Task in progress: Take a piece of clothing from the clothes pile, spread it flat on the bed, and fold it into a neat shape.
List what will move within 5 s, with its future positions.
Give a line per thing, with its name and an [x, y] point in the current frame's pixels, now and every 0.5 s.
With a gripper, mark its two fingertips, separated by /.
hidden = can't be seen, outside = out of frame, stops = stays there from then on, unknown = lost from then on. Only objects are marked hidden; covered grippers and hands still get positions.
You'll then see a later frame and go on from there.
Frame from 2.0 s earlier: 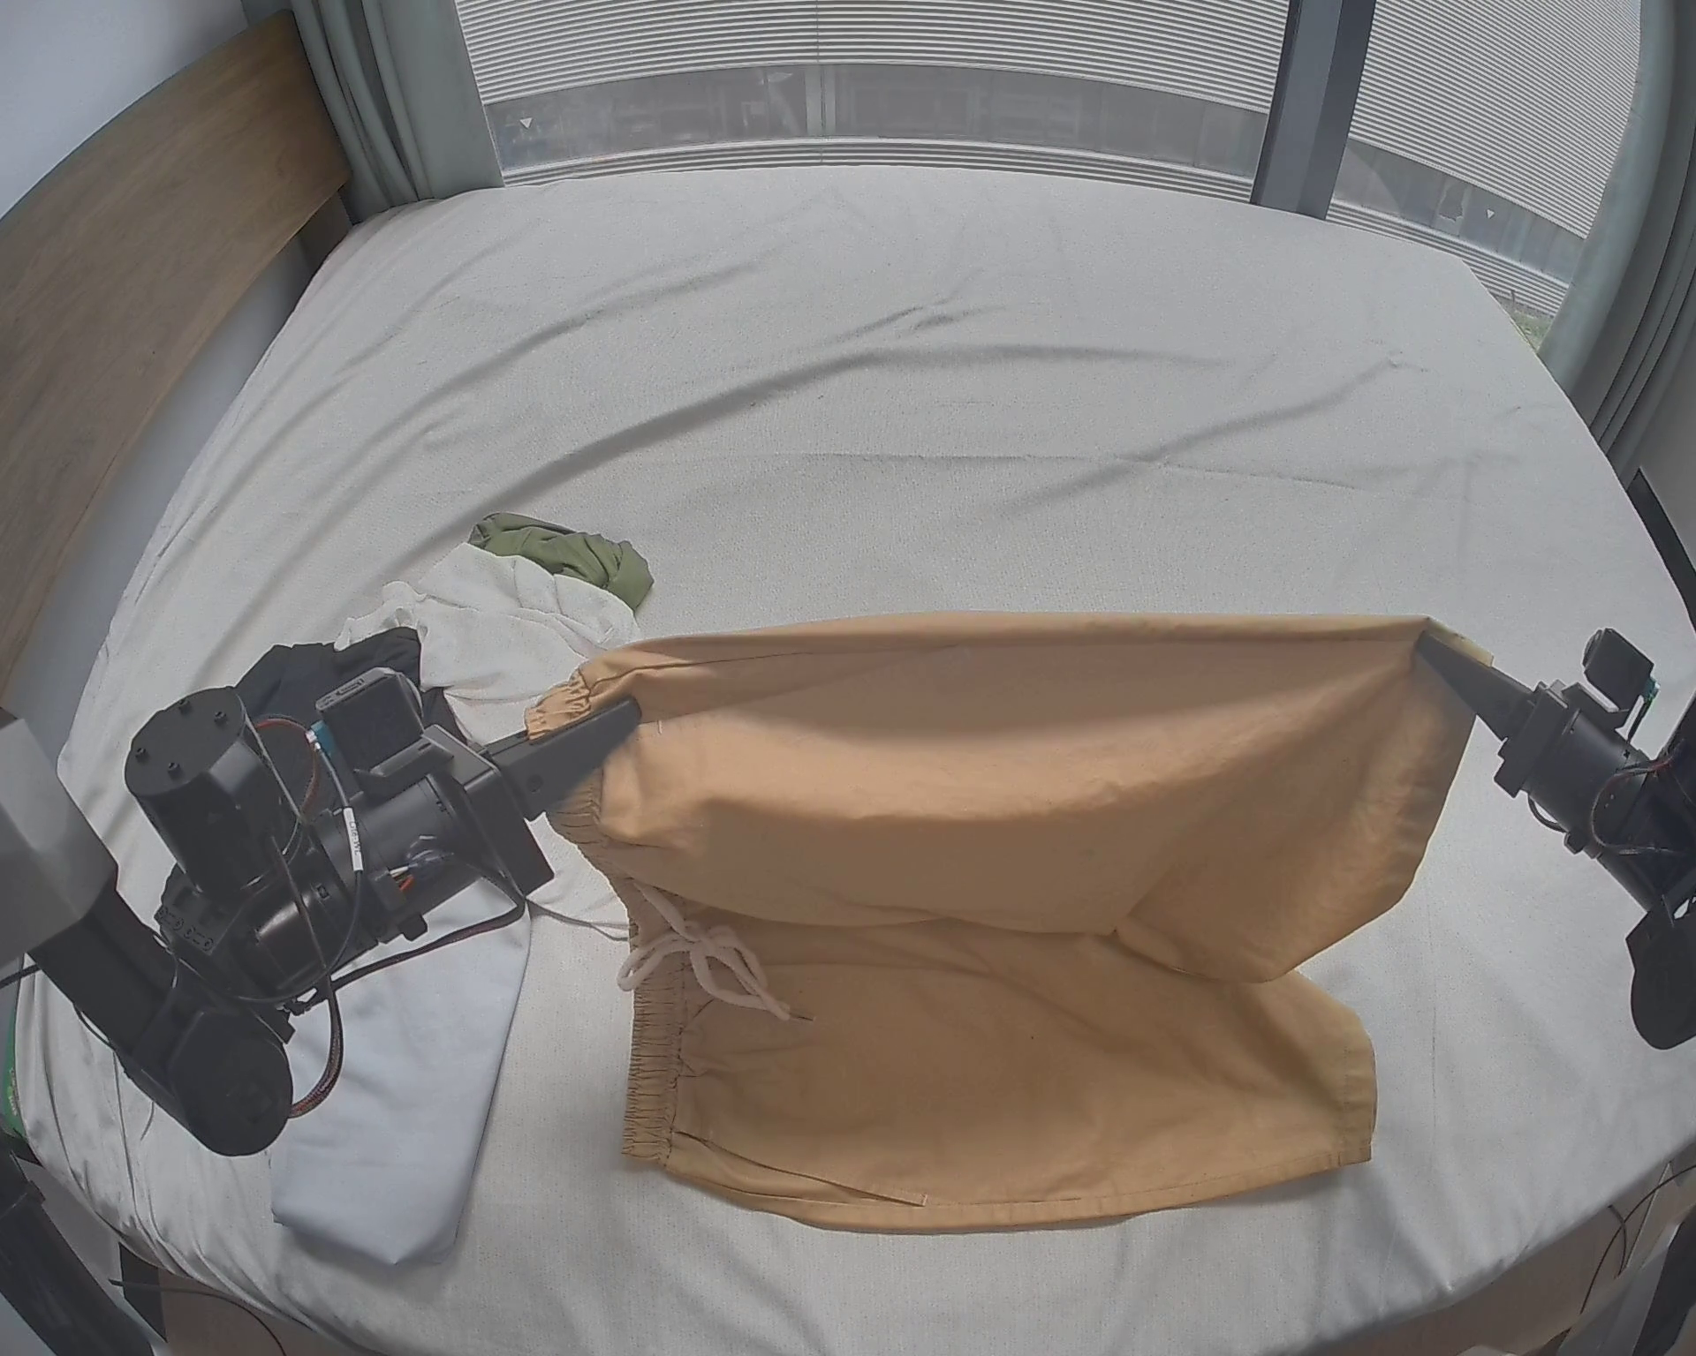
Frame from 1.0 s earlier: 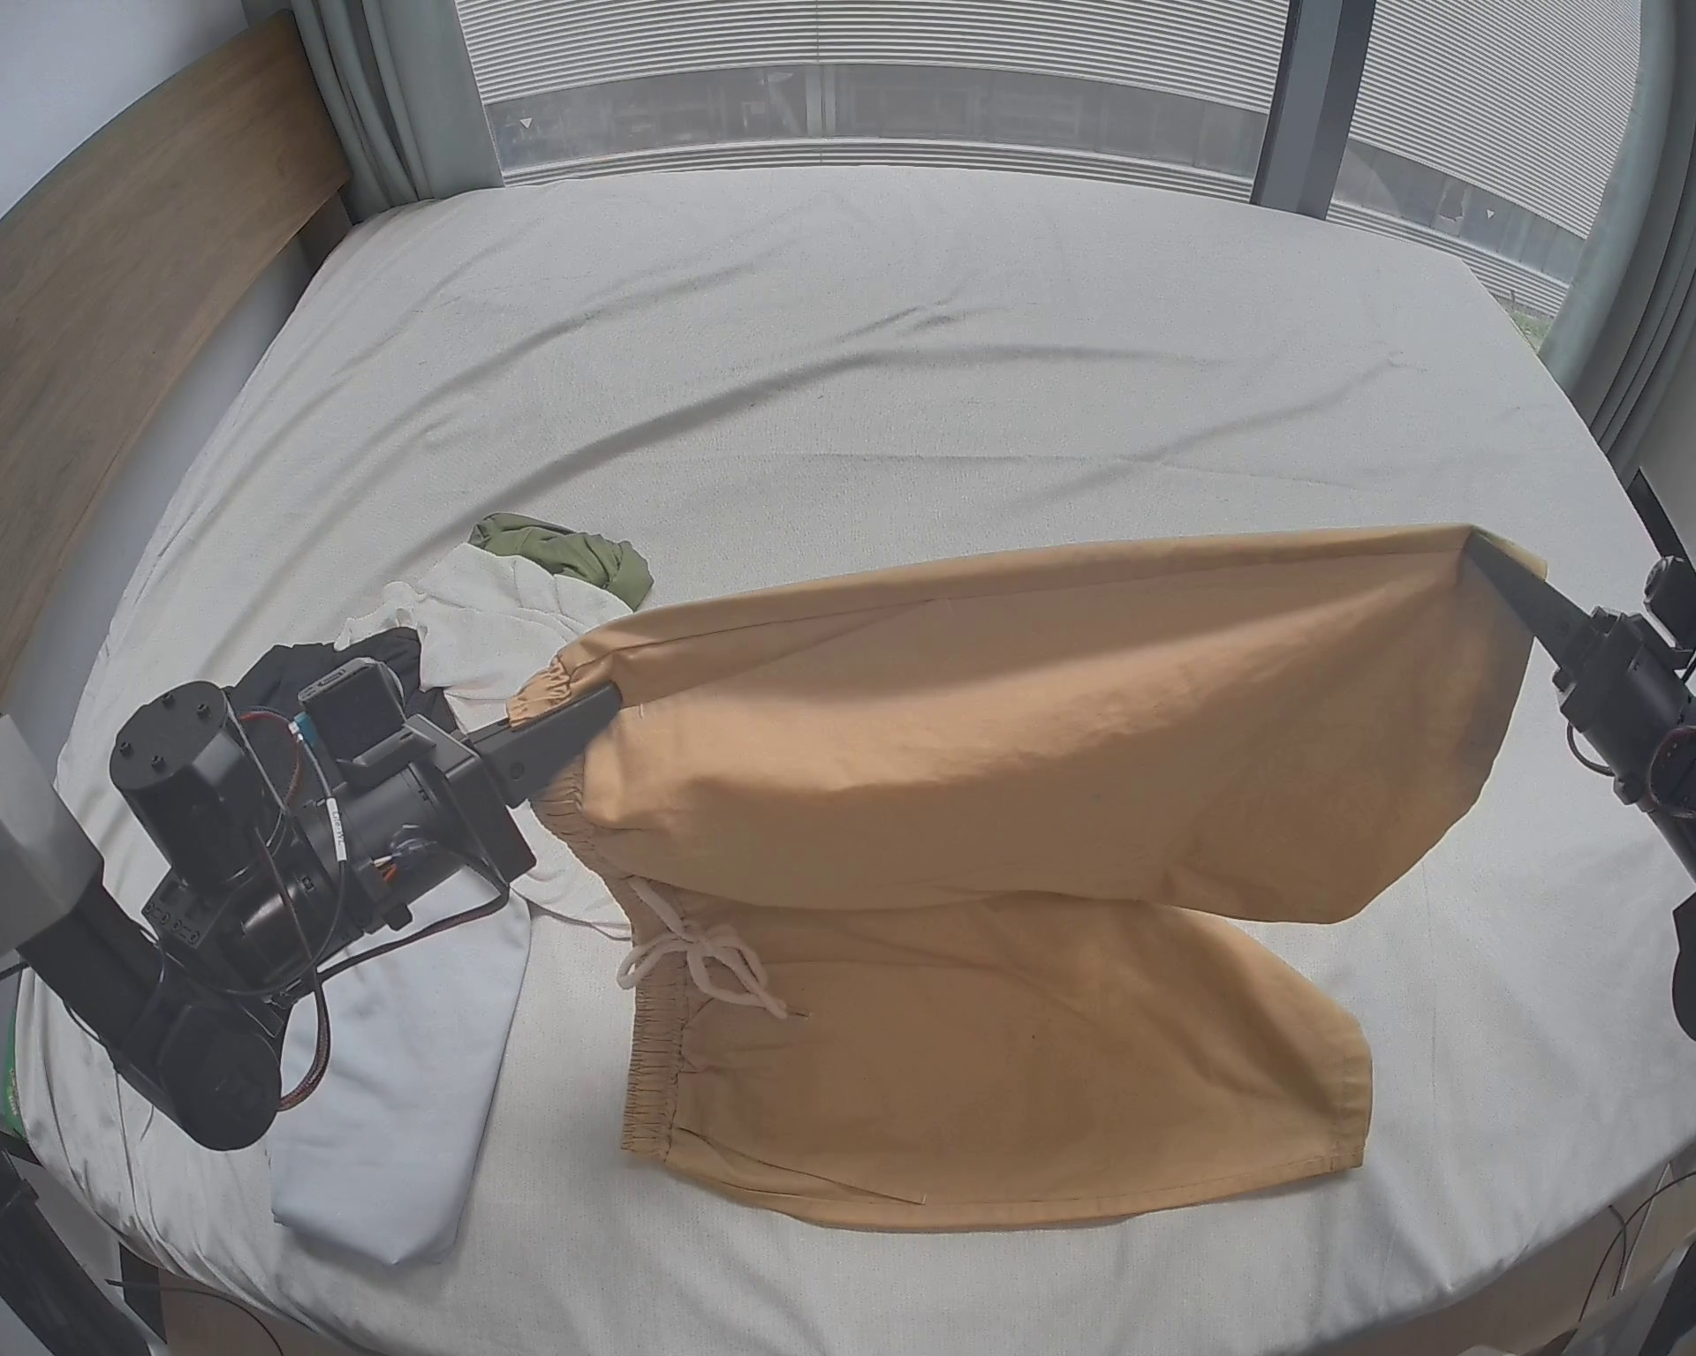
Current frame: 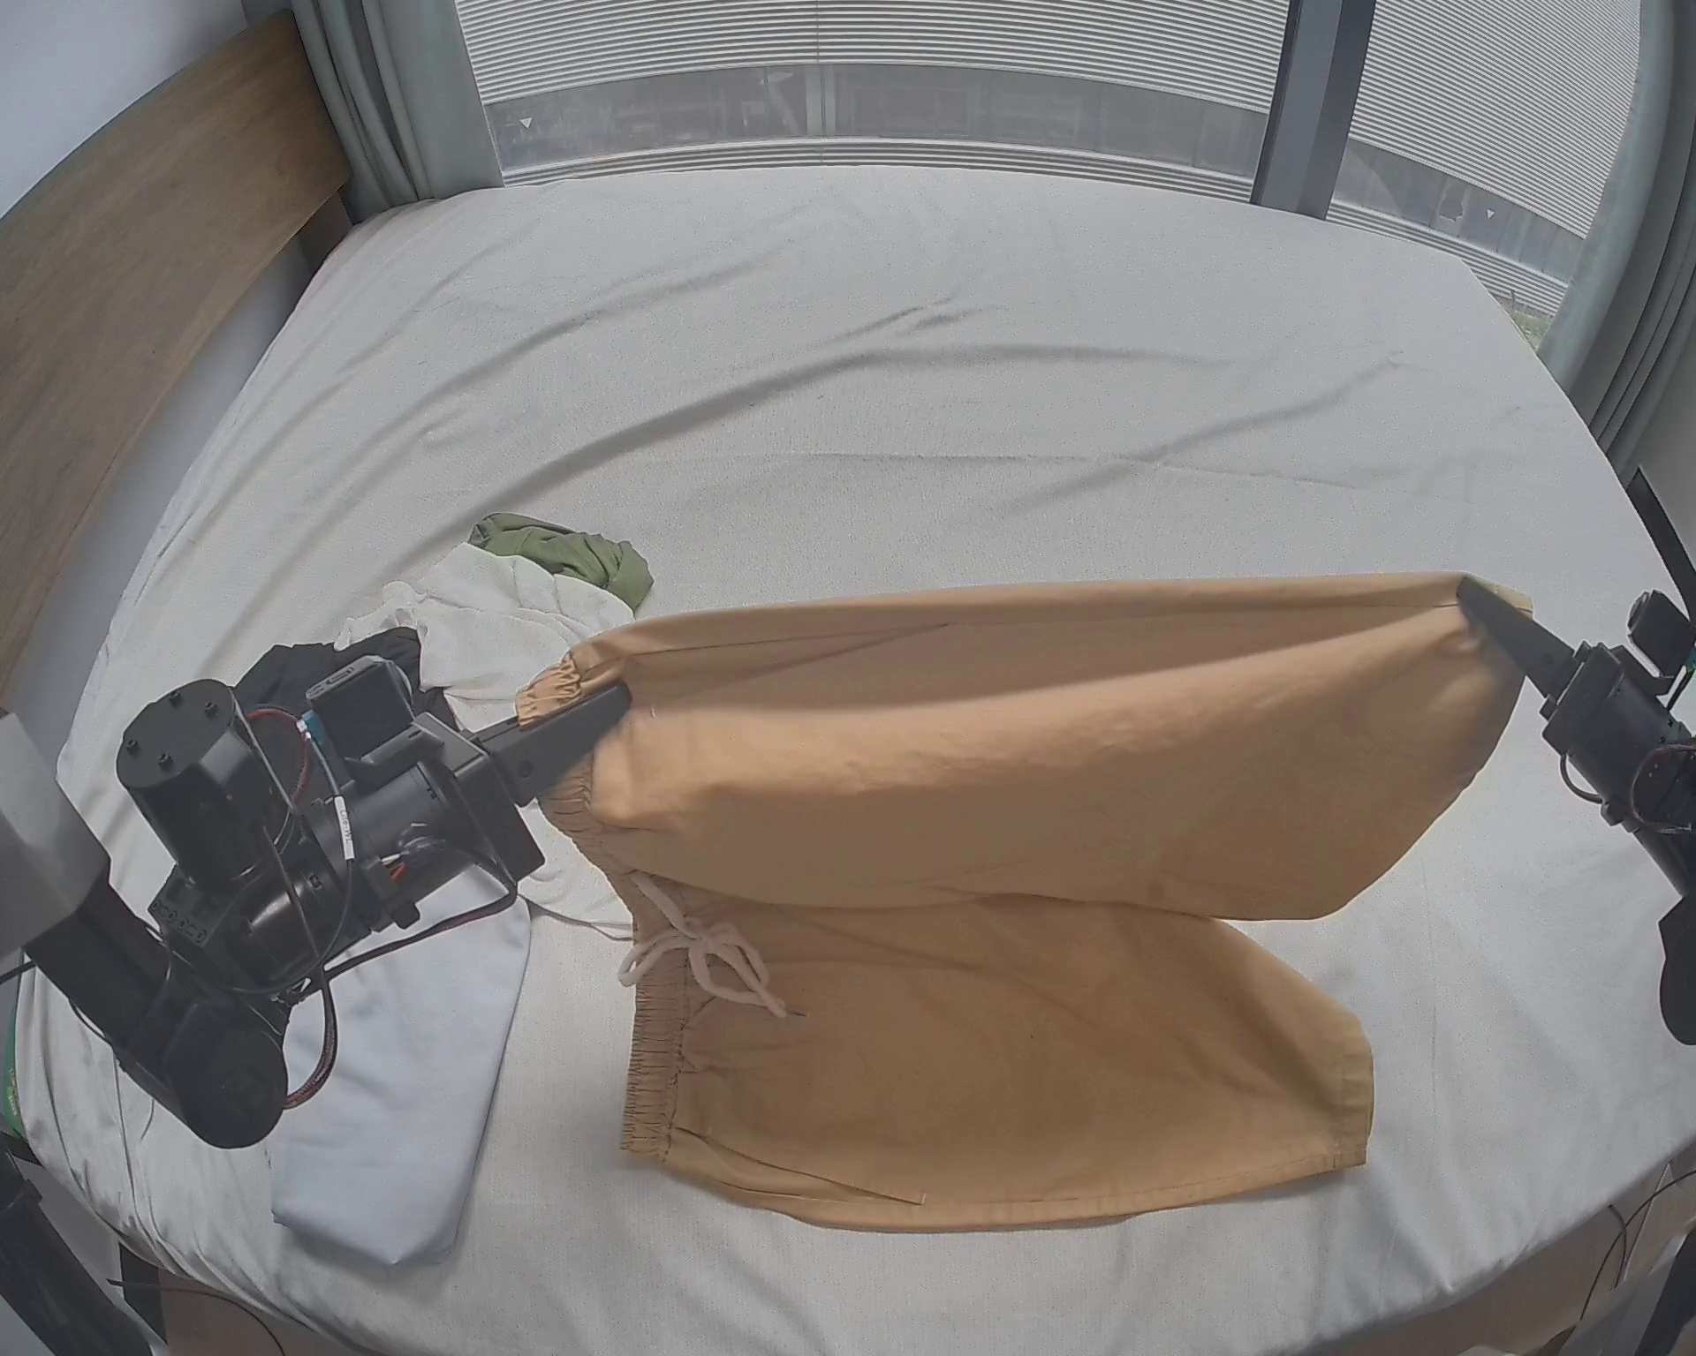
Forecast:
tan drawstring shorts: [1026, 869] [1012, 879] [1012, 861] [1009, 855] [1004, 859] [987, 881] [977, 896] stops
robot's left gripper: [610, 685]/[616, 687] [592, 668]/[598, 669] [611, 628]/[617, 628] [630, 587]/[635, 586] [647, 595]/[652, 594] [656, 603]/[661, 602] [635, 622]/[714, 592] [604, 684]/[687, 648] [578, 765]/[661, 734] [577, 799]/[655, 784] [586, 814]/[664, 800]
robot's right gripper: [1472, 579]/[1473, 580] [1436, 590]/[1437, 591] [1410, 551]/[1411, 552] [1366, 542]/[1367, 543] [1330, 532]/[1332, 533] [1316, 546]/[1324, 551] [1296, 570]/[1335, 597] [1309, 655]/[1348, 679] [1285, 730]/[1325, 757] [1241, 753]/[1283, 777] [1226, 738]/[1270, 761]

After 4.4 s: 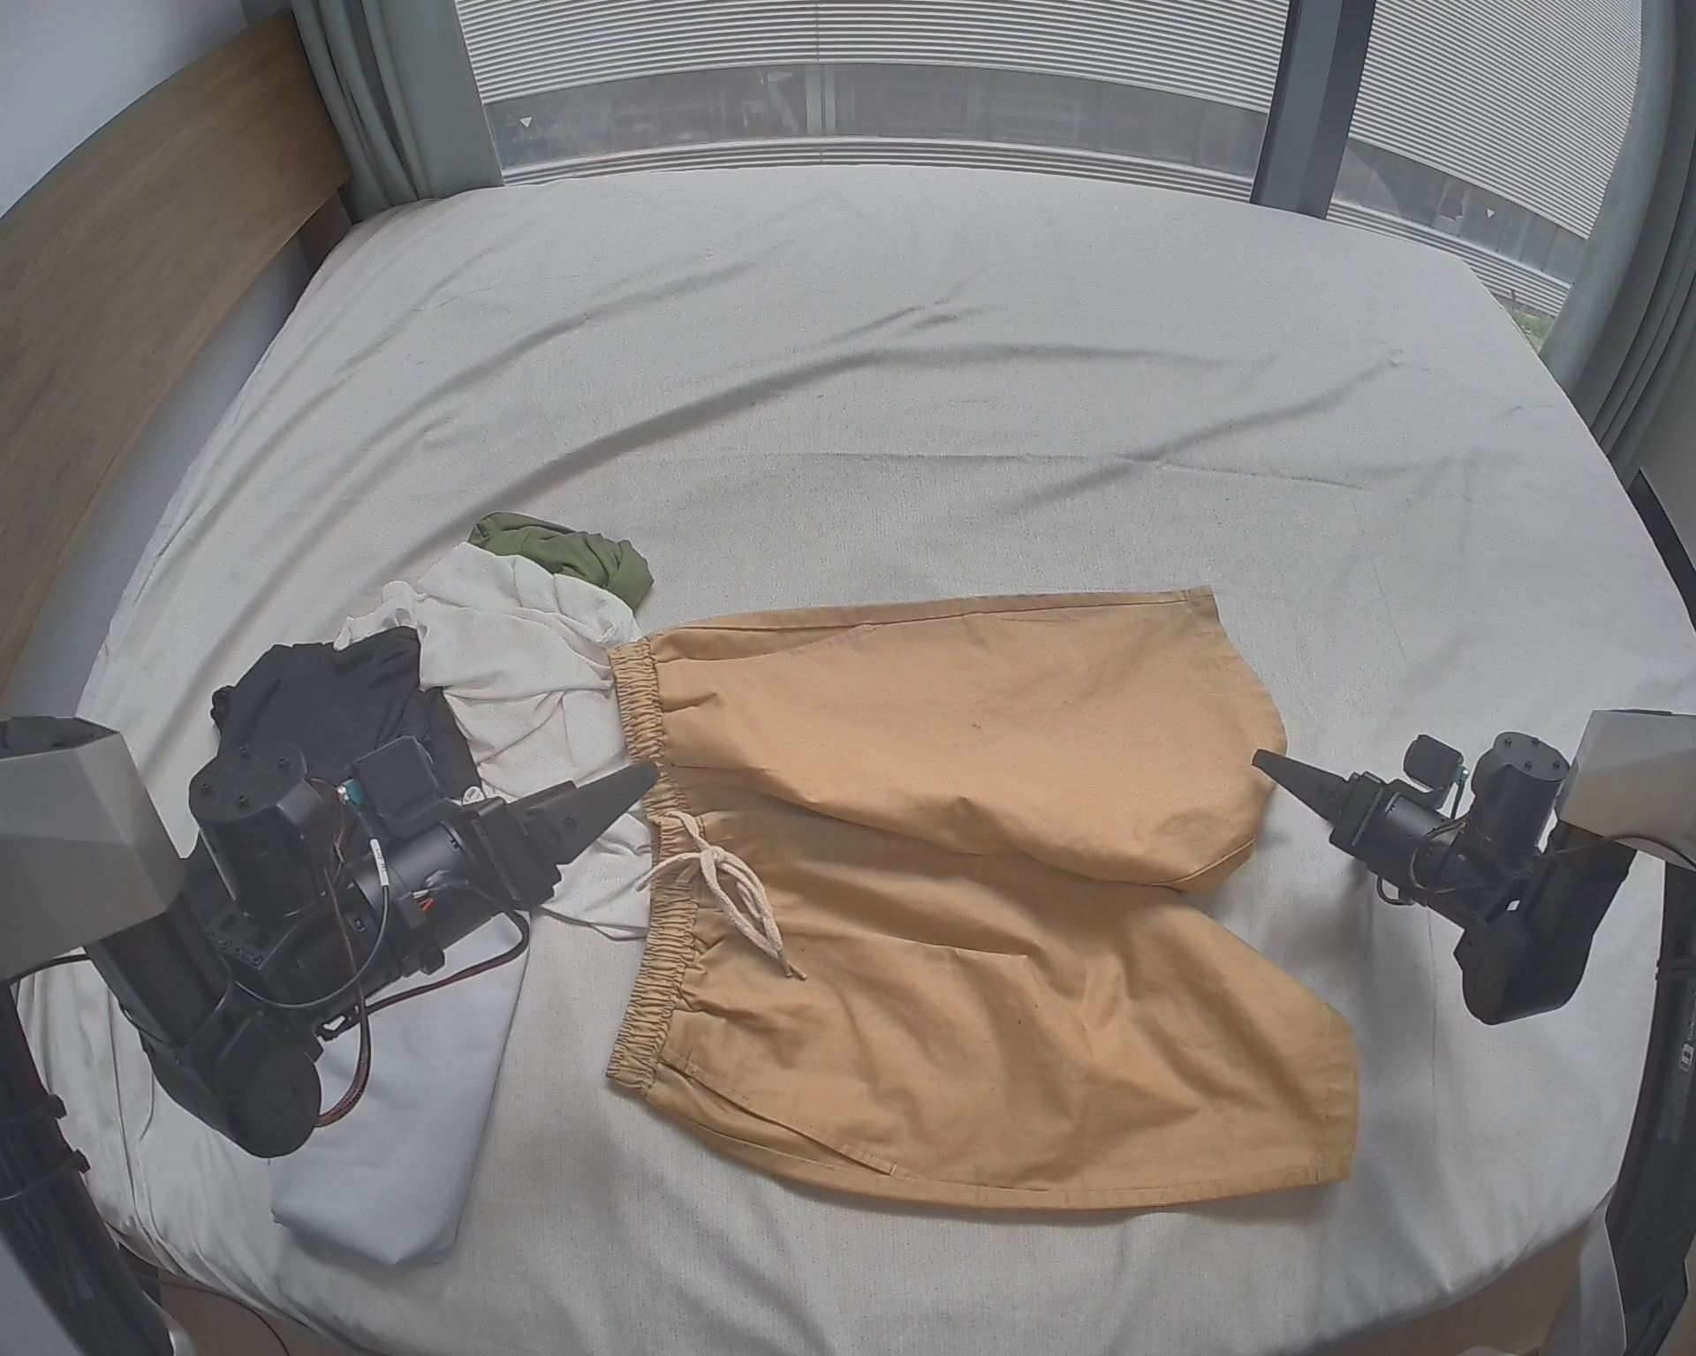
robot's left gripper: [573, 791]/[651, 774] [583, 810]/[661, 795] [593, 826]/[672, 812] [594, 827]/[673, 814] [598, 830]/[677, 816] [603, 835]/[683, 823] [605, 841]/[686, 829] stops
robot's right gripper: [1255, 752]/[1296, 776] [1222, 744]/[1266, 767] [1244, 716]/[1279, 753] [1253, 707]/[1282, 750] [1258, 740]/[1263, 747] [1261, 745]/[1262, 746] [1235, 730]/[1266, 770] [1244, 736]/[1261, 757] [1257, 741]/[1258, 743] [1314, 720]/[1316, 722] [1332, 745]/[1333, 746]

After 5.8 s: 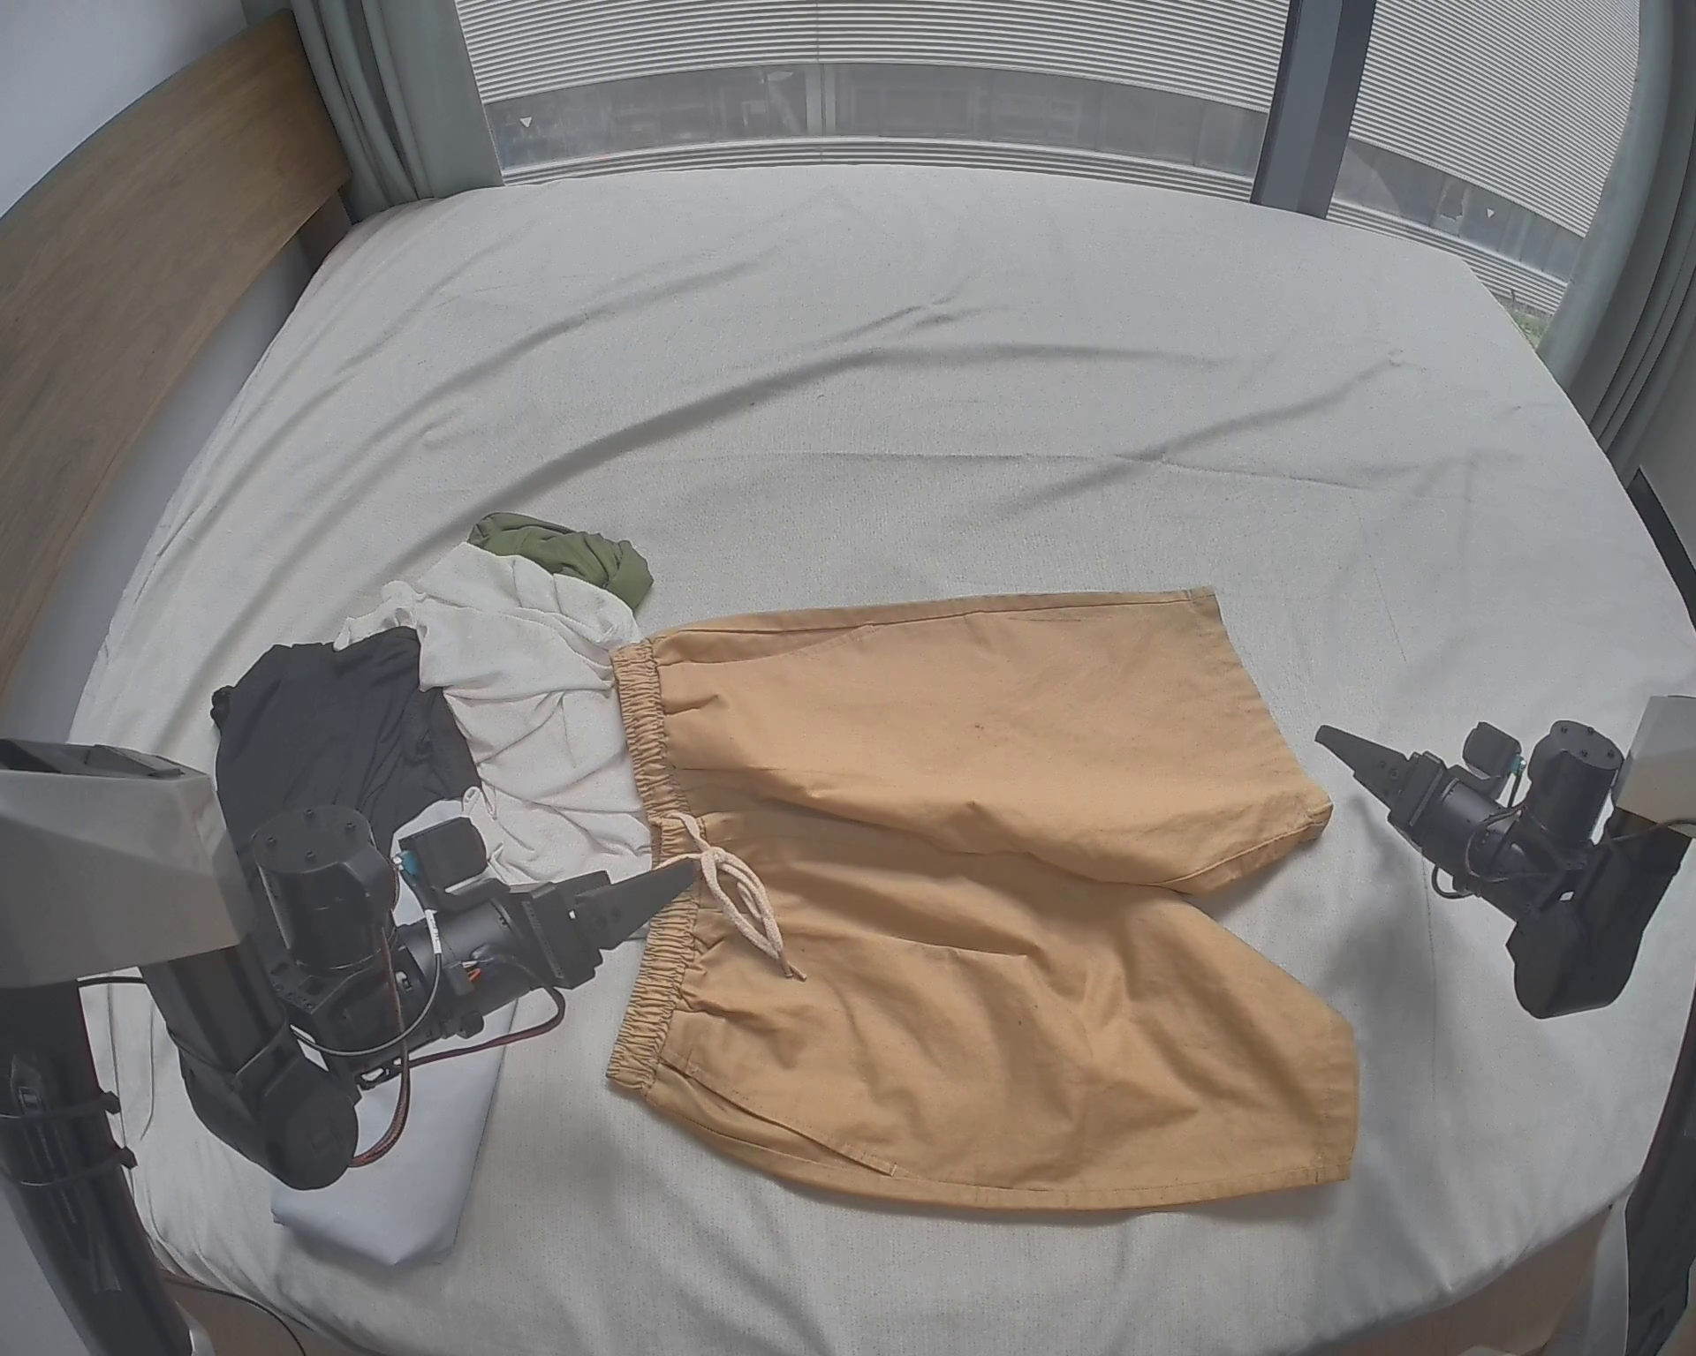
robot's left gripper: [603, 879]/[686, 873] [569, 967]/[650, 962] [568, 1023]/[654, 1029] [572, 1029]/[658, 1034] stops
robot's right gripper: [1331, 727]/[1368, 765] [1353, 854]/[1395, 889] [1312, 973]/[1366, 994] [1270, 1011]/[1321, 1033] [1250, 969]/[1288, 1007] [1238, 926]/[1268, 967] [1221, 930]/[1249, 973] [1199, 986]/[1234, 1034] [1225, 965]/[1255, 1012] [1216, 975]/[1217, 977] [1093, 1018]/[1095, 1018]

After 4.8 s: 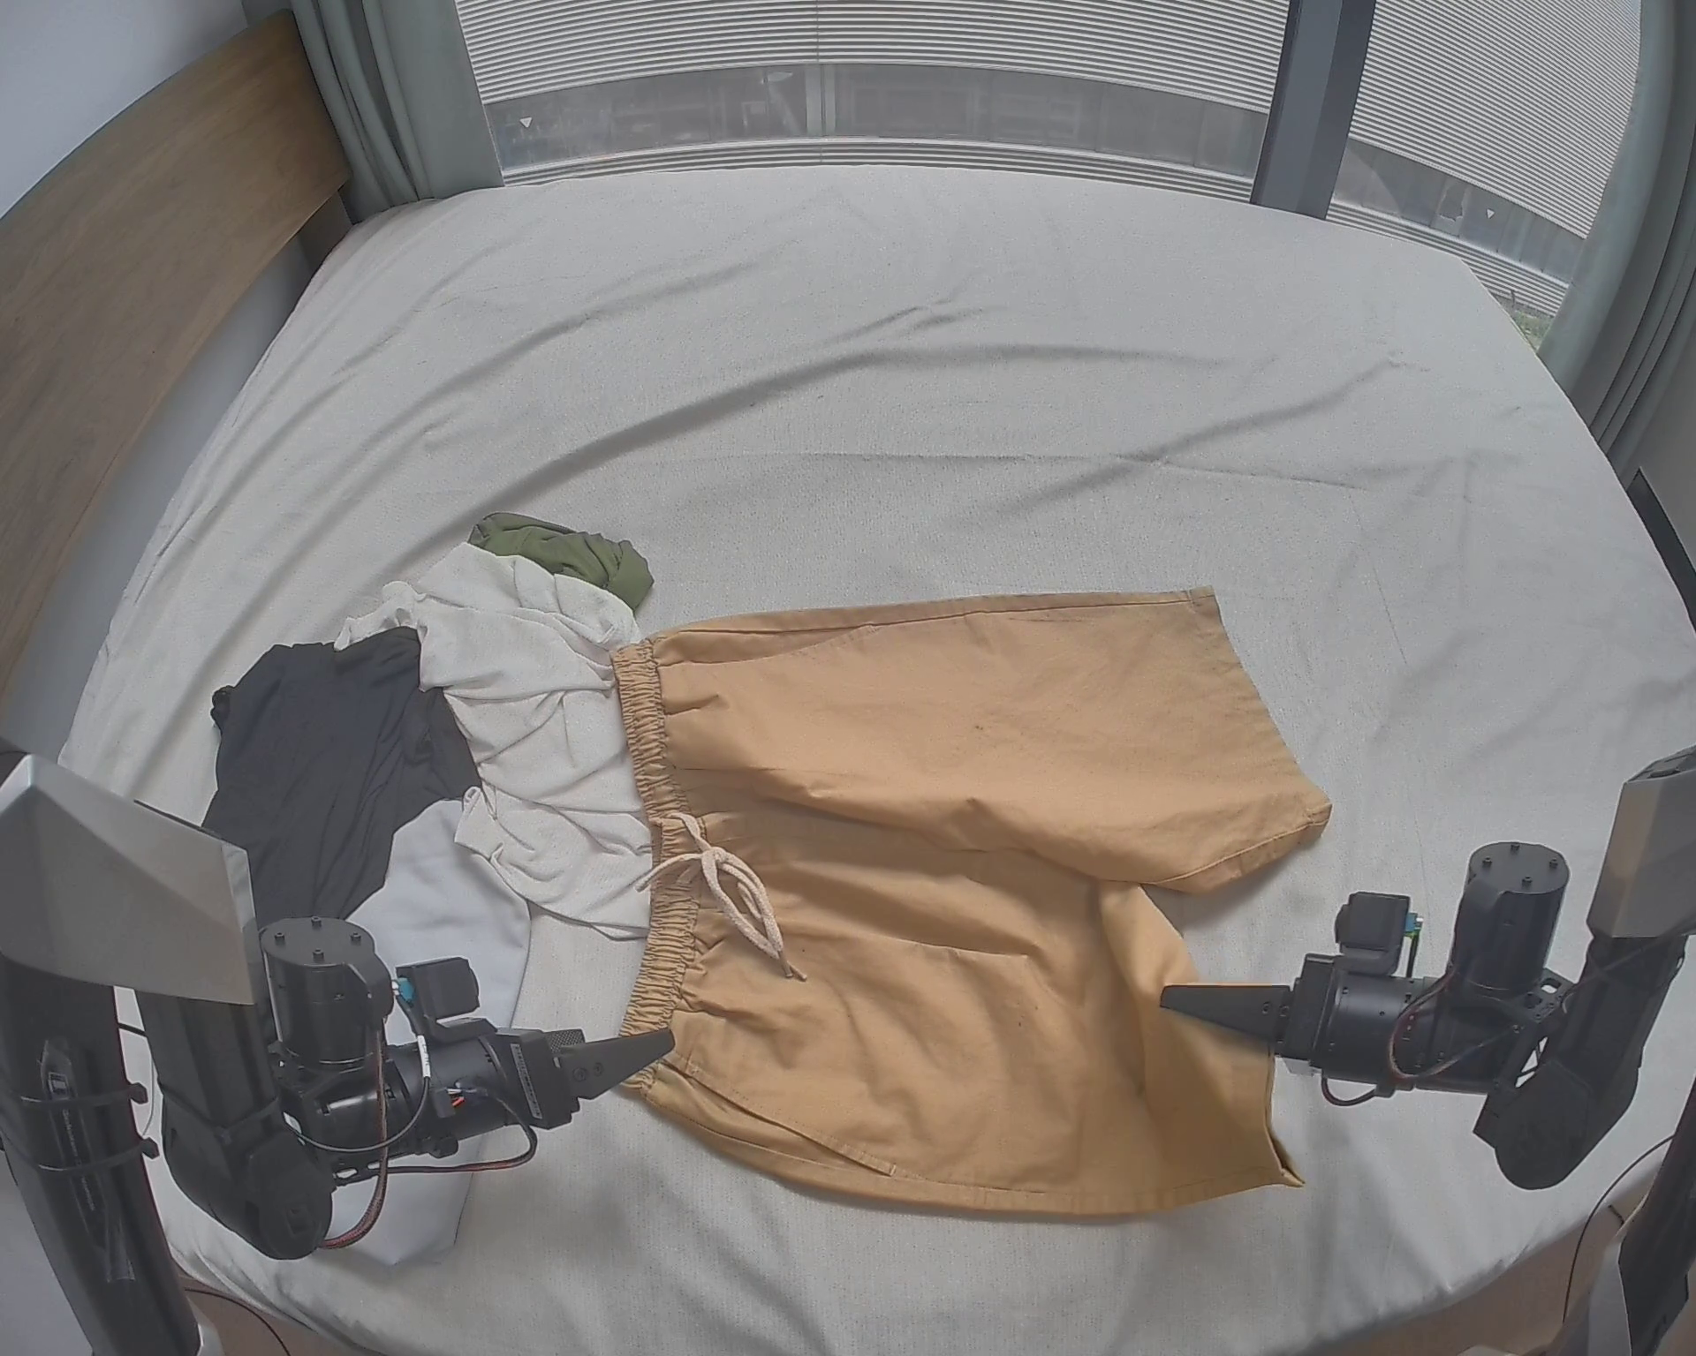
robot's right gripper: [1156, 991]/[1158, 992] [1032, 1045]/[1035, 1045] [993, 1078]/[1054, 1066] [1014, 1101]/[1083, 1075] [1050, 1127]/[1135, 1101] [1072, 1099]/[1153, 1091] [1122, 1025]/[1198, 1032] [1120, 978]/[1195, 987] [1144, 971]/[1178, 978] [1181, 947]/[1185, 948] [1251, 879]/[1254, 881]

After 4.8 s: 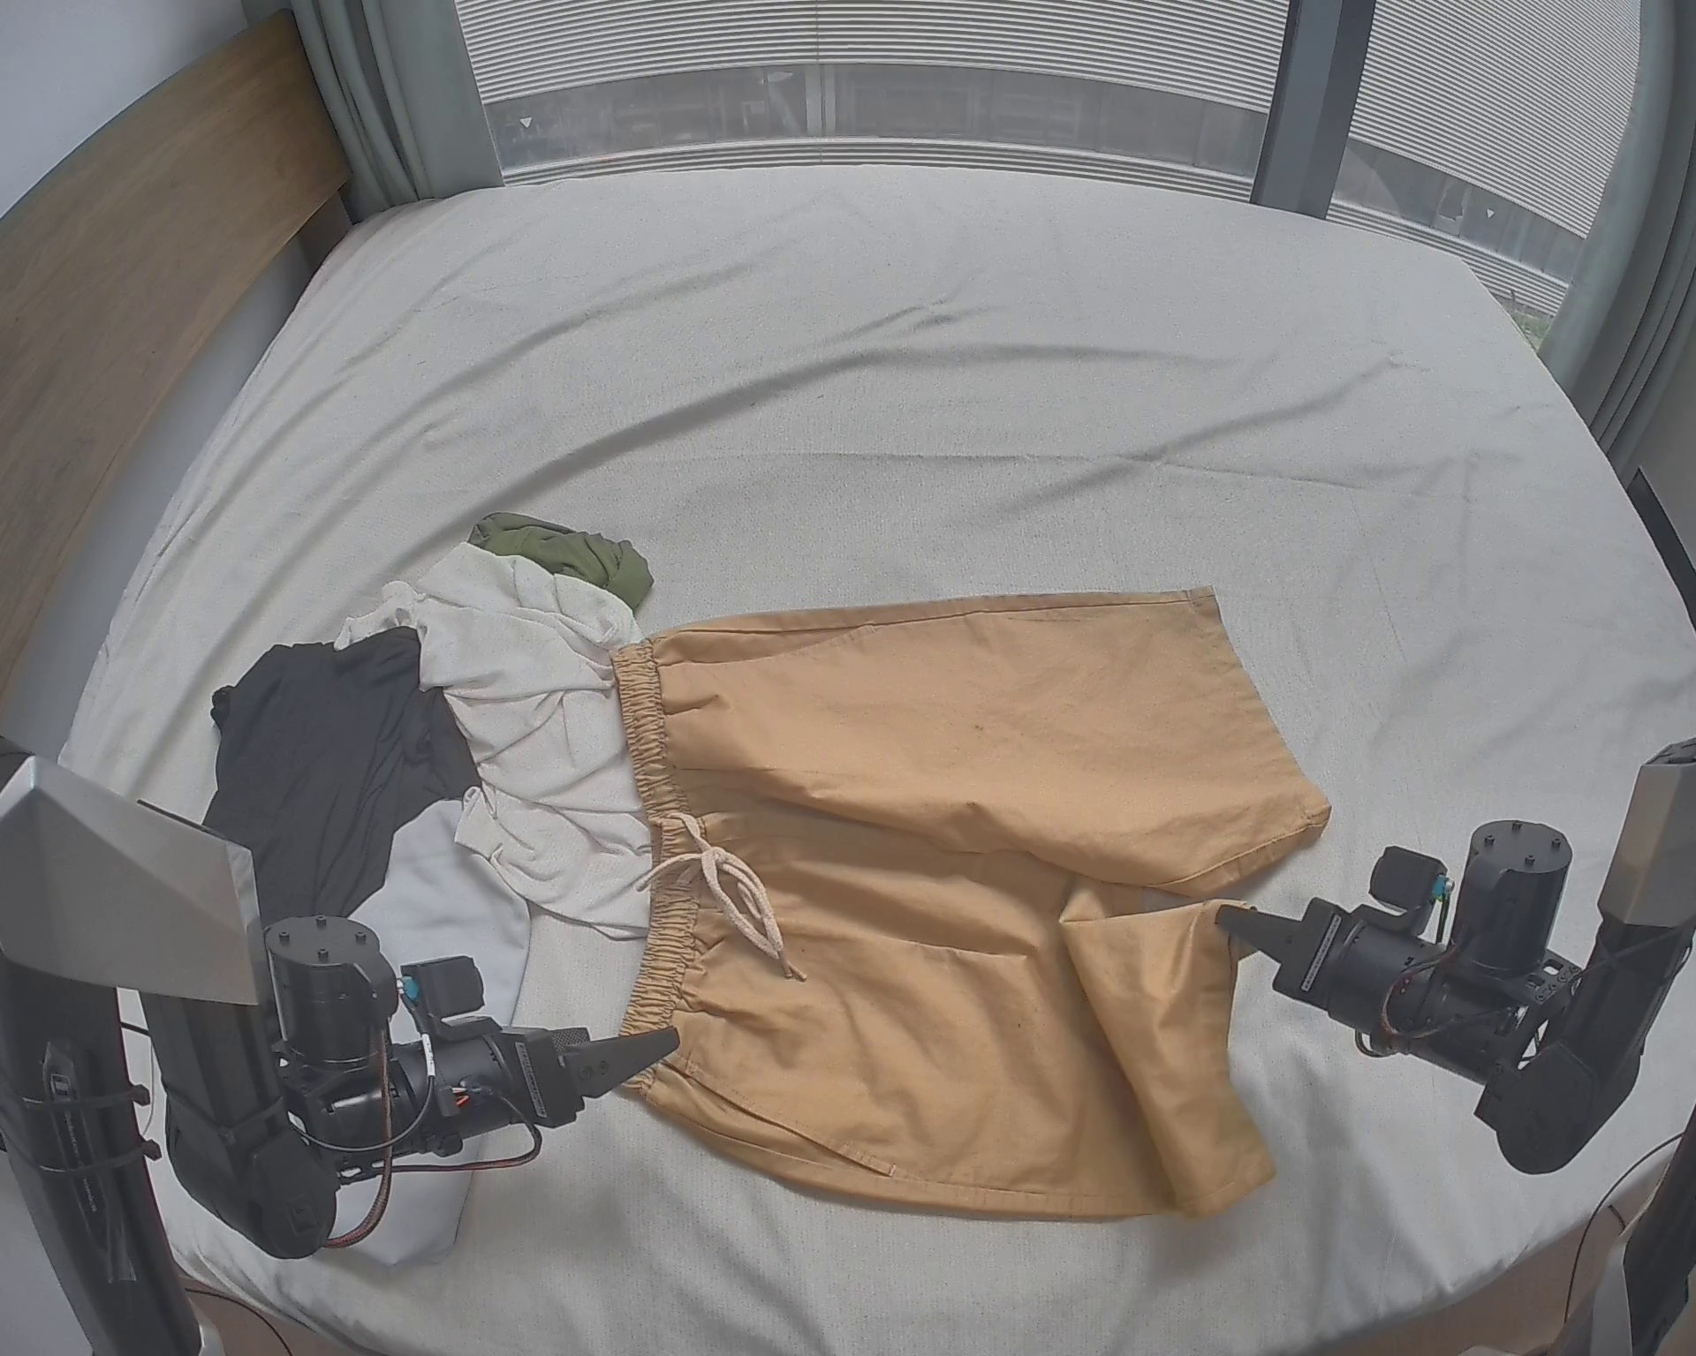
robot's left gripper: [586, 1033]/[672, 1037] [588, 1037]/[674, 1042] [589, 1038]/[675, 1043] [589, 1039]/[675, 1043] [589, 1043]/[675, 1047] [590, 1043]/[675, 1048] [589, 1043]/[675, 1047] [589, 1040]/[674, 1044] [589, 1039]/[674, 1042] [589, 1053]/[675, 1058] [624, 1061]/[708, 1059]
robot's right gripper: [1226, 901]/[1229, 902] [1287, 853]/[1290, 854] [1313, 841]/[1316, 842] [1298, 830]/[1332, 851] [1271, 856]/[1337, 893] [1253, 868]/[1312, 905] [1227, 825]/[1277, 875] [1276, 742]/[1315, 802] [1302, 742]/[1341, 802] [1321, 888]/[1378, 918] [1350, 904]/[1401, 930]

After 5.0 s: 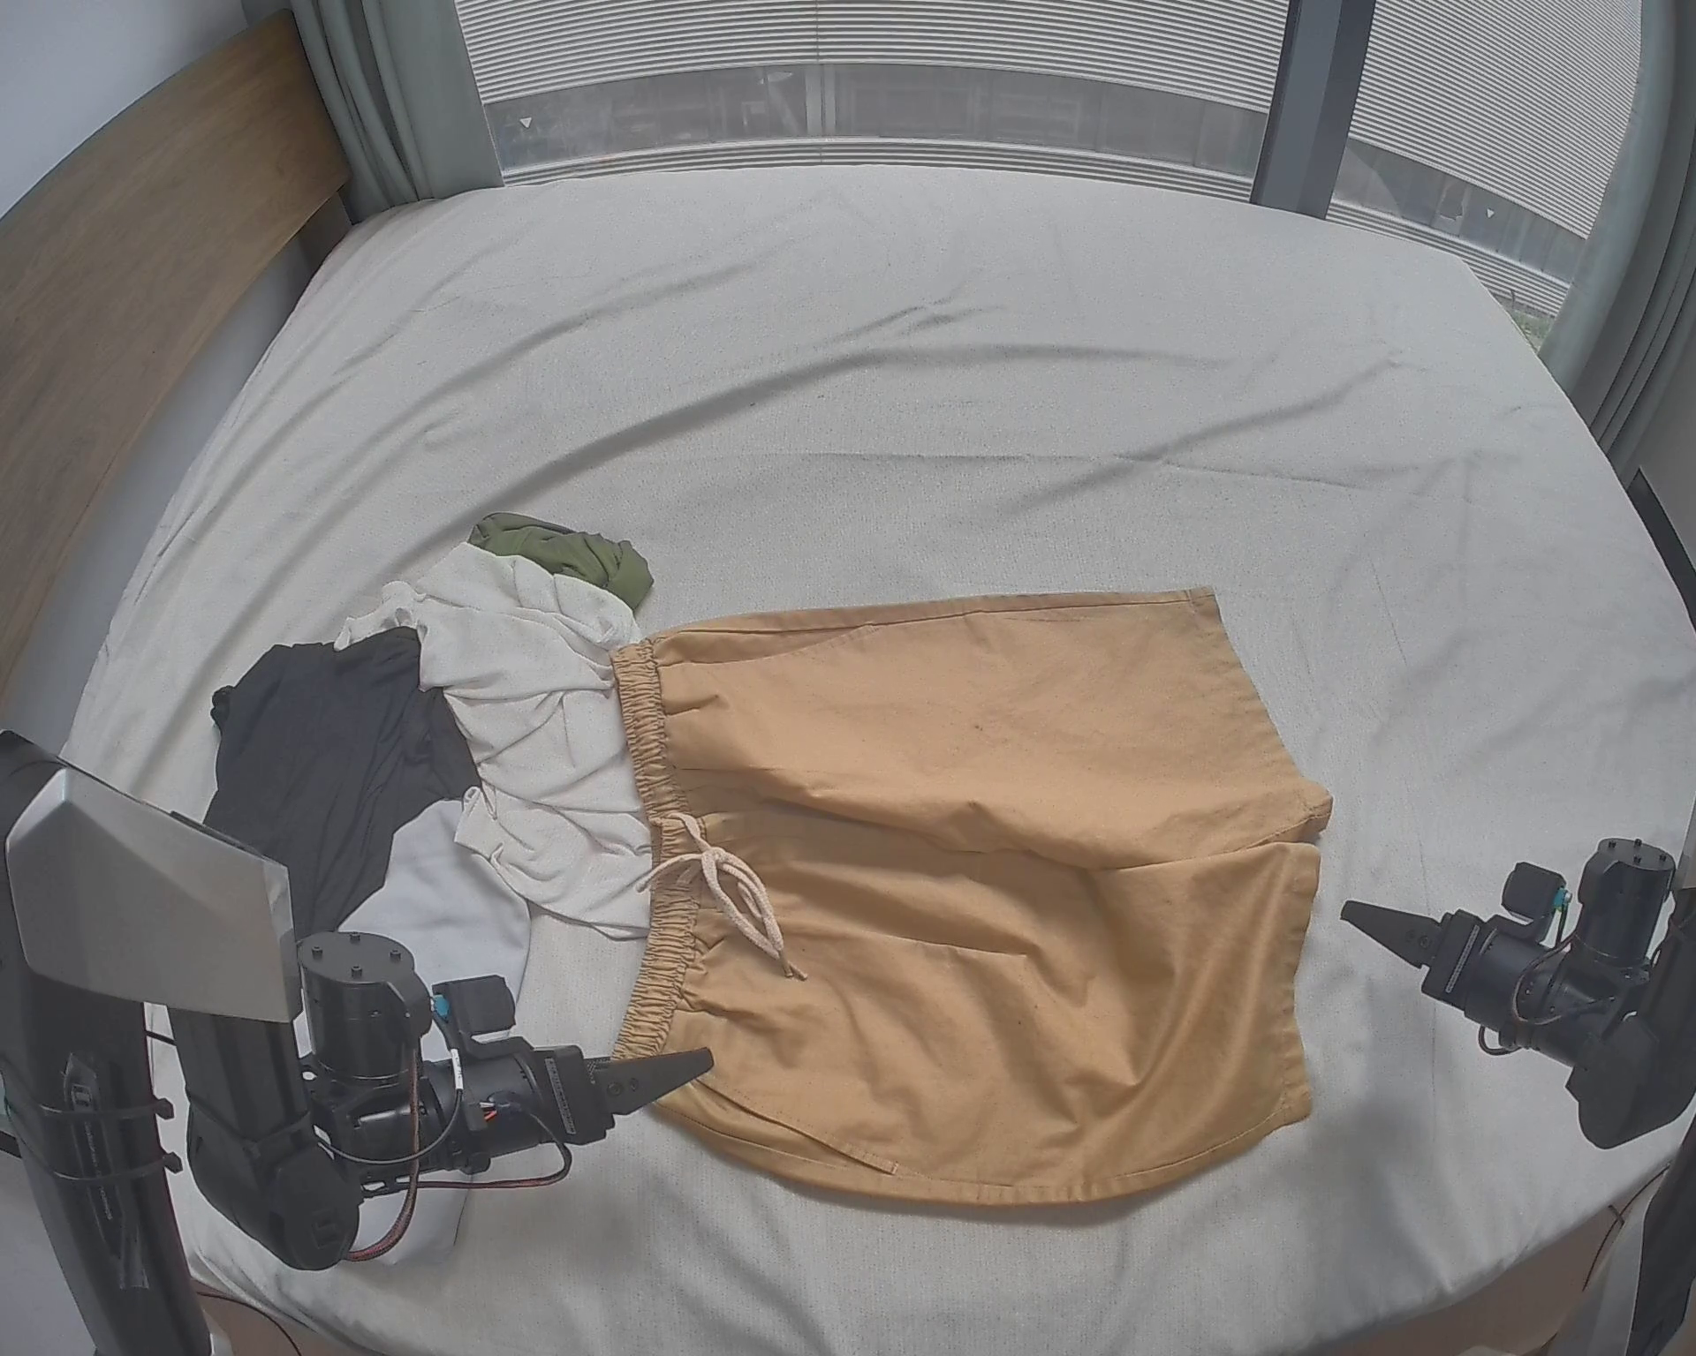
robot's left gripper: [624, 1061]/[708, 1059] [636, 1064]/[705, 1062] [665, 1062]/[671, 1062] stops
robot's right gripper: [1350, 904]/[1401, 930] [1350, 903]/[1401, 929] [1324, 986]/[1384, 990] [1300, 1035]/[1362, 1038] [1259, 1079]/[1323, 1077] [1229, 1110]/[1291, 1104] [1252, 1098]/[1295, 1095] [1285, 1075]/[1287, 1075] [1271, 1091]/[1295, 1090] [1243, 1099]/[1297, 1095] [1273, 1096]/[1276, 1096]

